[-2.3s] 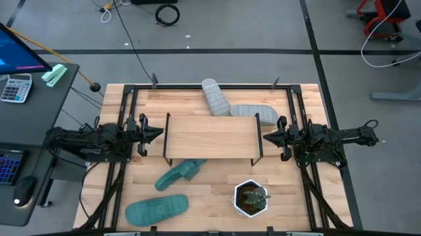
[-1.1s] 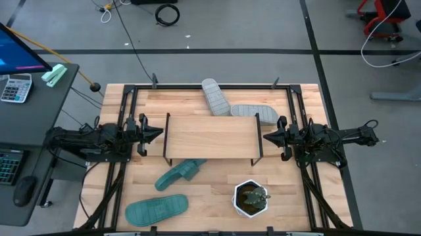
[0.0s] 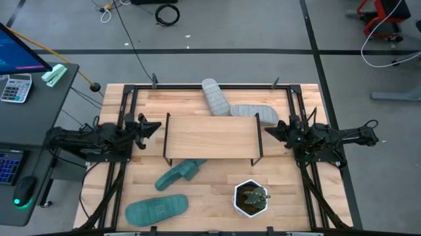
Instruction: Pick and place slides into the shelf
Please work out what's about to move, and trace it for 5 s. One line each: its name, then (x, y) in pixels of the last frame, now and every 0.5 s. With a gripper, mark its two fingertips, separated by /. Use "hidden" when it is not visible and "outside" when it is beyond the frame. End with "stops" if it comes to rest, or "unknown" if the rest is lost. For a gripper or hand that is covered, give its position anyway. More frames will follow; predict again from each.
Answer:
robot's left gripper: (162, 123)/(162, 124) (147, 104)/(147, 105) (158, 102)/(159, 104) (165, 105)/(166, 107) (163, 103)/(164, 105) (167, 104)/(169, 106) (170, 106)/(172, 109) stops
robot's right gripper: (265, 127)/(265, 127) (275, 109)/(275, 109) (277, 97)/(278, 96) (278, 90)/(279, 89) (281, 102)/(283, 101) (281, 108)/(283, 107) (278, 122)/(281, 117) (274, 125)/(278, 120) (265, 119)/(270, 116) (270, 108)/(276, 107) (262, 100)/(268, 100)

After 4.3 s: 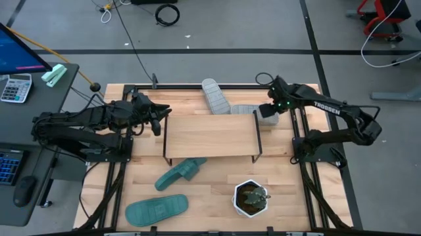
robot's right gripper: (267, 112)/(273, 111) (267, 102)/(273, 102) (257, 104)/(263, 104) (253, 110)/(259, 109) (257, 104)/(263, 103) (267, 107)/(274, 106) (269, 104)/(276, 104) (268, 105)/(276, 105) (266, 107)/(274, 107) (264, 108)/(272, 108) (263, 109)/(270, 107)

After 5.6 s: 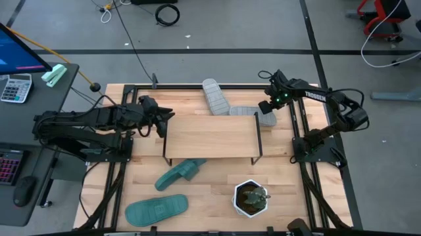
light grey slide sandal: (253, 116) (253, 115) (253, 113) (253, 111) (251, 113) (253, 111) (251, 107) (248, 109) stops
robot's right gripper: (262, 112)/(269, 109) (262, 114)/(267, 112) (263, 113)/(264, 112) (266, 108)/(266, 108) (264, 106)/(264, 106) (264, 108)/(264, 108) (269, 104)/(269, 104) (260, 97)/(261, 97) (262, 108)/(267, 108) (263, 111)/(273, 112) (258, 115)/(267, 117)

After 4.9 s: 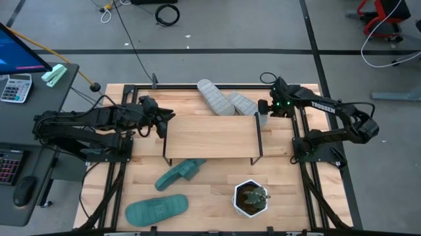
light grey slide sandal: (247, 109) (248, 109) (252, 97) (257, 81) (261, 66) (253, 65) (239, 70) (224, 73) (209, 75) (202, 80) (202, 81)
robot's left gripper: (173, 111)/(175, 114) (173, 112)/(176, 115) (173, 112)/(176, 115) (173, 112)/(176, 115) (173, 111)/(176, 115) (174, 111)/(176, 114) (177, 100)/(179, 103) (165, 72)/(168, 76) (174, 70)/(174, 75) (175, 69)/(174, 74) (174, 68)/(173, 71)
robot's right gripper: (260, 114)/(269, 116) (257, 114)/(263, 118) (261, 108)/(262, 109) (265, 90)/(266, 91) (276, 70)/(277, 70) (274, 75)/(275, 74) (261, 78)/(261, 77) (253, 83)/(253, 82) (238, 84)/(238, 83) (231, 88)/(231, 87) (232, 90)/(231, 89)

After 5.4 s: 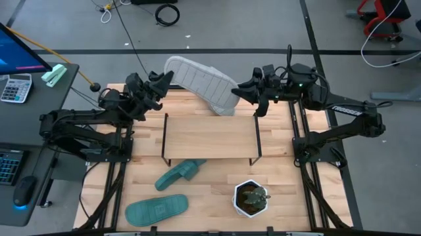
light grey slide sandal: (201, 81) (195, 63) (216, 92) (230, 112) (235, 123) (243, 134) (245, 133) (245, 124) stops
robot's left gripper: (172, 68)/(172, 70) (169, 61)/(170, 64) (218, 89)/(219, 93) (232, 129)/(232, 133) (239, 143)/(238, 145) (248, 157)/(246, 159) (245, 155)/(243, 156) (248, 145)/(247, 147) (248, 133)/(247, 135) (247, 137)/(246, 138) (245, 140)/(244, 142)
robot's right gripper: (231, 92)/(230, 89) (250, 90)/(247, 79) (272, 81)/(270, 71) (269, 94)/(266, 84) (268, 97)/(266, 88) (272, 106)/(272, 101) (275, 108)/(275, 105) stops

